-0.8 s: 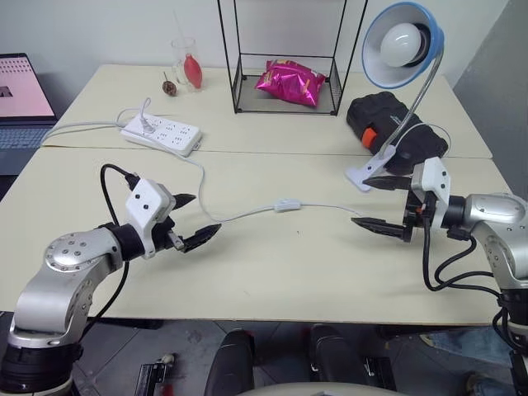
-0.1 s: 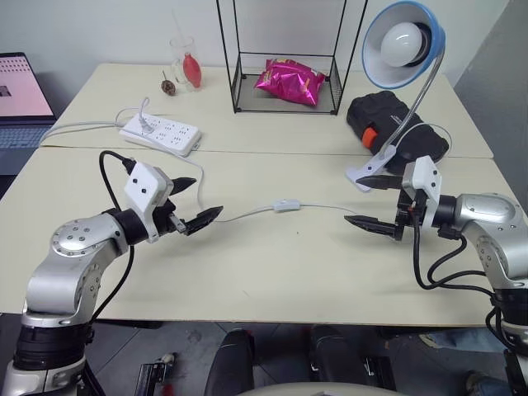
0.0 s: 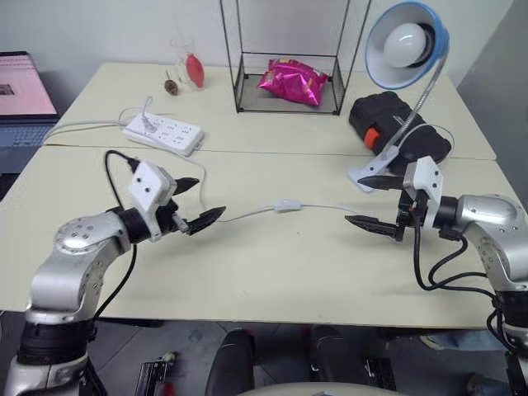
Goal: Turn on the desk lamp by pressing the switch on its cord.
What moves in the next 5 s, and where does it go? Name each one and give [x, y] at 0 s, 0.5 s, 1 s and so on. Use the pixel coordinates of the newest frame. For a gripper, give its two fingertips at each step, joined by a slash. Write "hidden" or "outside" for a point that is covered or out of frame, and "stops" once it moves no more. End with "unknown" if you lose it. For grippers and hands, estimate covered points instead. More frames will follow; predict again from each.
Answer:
white inline cord switch: [287, 205] [287, 205] [288, 207] [289, 205] [290, 190] [290, 183] stops
left gripper: [200, 180]/[226, 207] [245, 191]/[264, 212] [275, 201]/[287, 215] [280, 200]/[286, 211] [281, 185]/[288, 197] [280, 178]/[288, 190] stops
right gripper: [357, 181]/[345, 217] [358, 193]/[342, 228] [359, 200]/[341, 235] [351, 200]/[330, 229] [310, 198]/[302, 211] [287, 184]/[294, 199] [285, 174]/[295, 194] [284, 176]/[290, 191] [282, 181]/[286, 190] [283, 178]/[288, 190] [283, 176]/[290, 191]

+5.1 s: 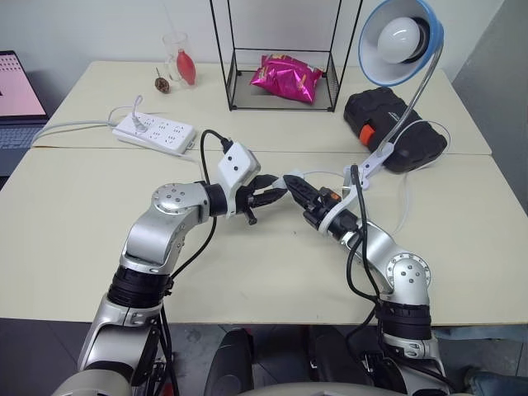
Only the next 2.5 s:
white inline cord switch: [288, 180] [289, 182] [288, 183] [289, 193] [289, 202] [290, 207]
left gripper: [280, 178]/[288, 191] [280, 180]/[288, 192] [279, 182]/[286, 195] [280, 191]/[287, 203] [282, 199]/[288, 211] [281, 203]/[289, 216]
right gripper: [283, 176]/[290, 191] [282, 180]/[287, 191] [285, 183]/[288, 194] [306, 188]/[300, 209] [327, 193]/[313, 225] [333, 195]/[318, 231]

